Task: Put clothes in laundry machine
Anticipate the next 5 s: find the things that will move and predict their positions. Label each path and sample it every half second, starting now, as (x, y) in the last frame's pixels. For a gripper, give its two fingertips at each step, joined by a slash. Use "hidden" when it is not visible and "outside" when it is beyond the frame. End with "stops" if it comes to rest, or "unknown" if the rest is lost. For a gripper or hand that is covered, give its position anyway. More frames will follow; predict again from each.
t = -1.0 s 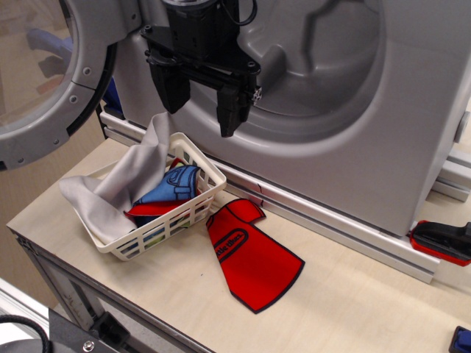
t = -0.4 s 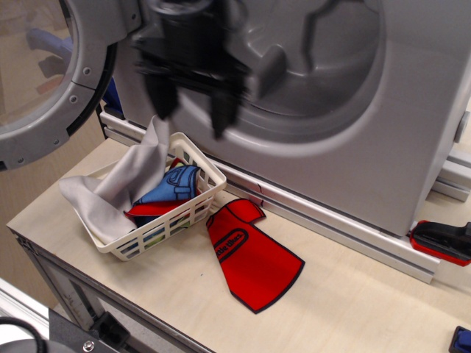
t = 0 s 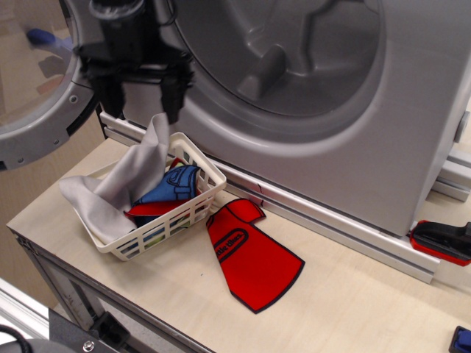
light grey cloth: (121, 182) (120, 182) (119, 185) (120, 188) (121, 192) (130, 170) (134, 126) (194, 106) (238, 88) (258, 83) (271, 77)
black robot gripper: (116, 117)/(173, 123) (92, 151)/(149, 149) (105, 185)/(160, 176) (116, 196)/(158, 189) (128, 207)/(155, 201) (130, 161)/(145, 161) (127, 110)/(141, 112) (192, 64)/(208, 66) (239, 45)/(255, 47) (256, 46)/(270, 48) (264, 49)/(278, 49)

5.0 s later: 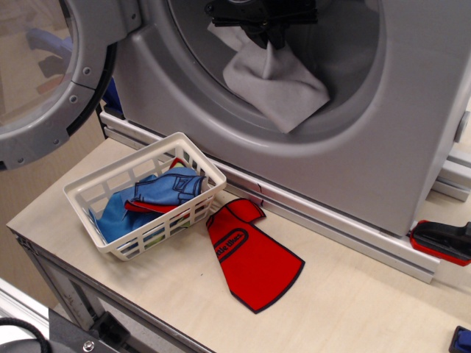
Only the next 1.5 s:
light grey cloth: (271, 77) (266, 90) (244, 126) (244, 129)
black robot gripper: (264, 49)/(278, 49) (248, 62)/(291, 65) (207, 83)/(263, 90) (155, 96)/(210, 107)

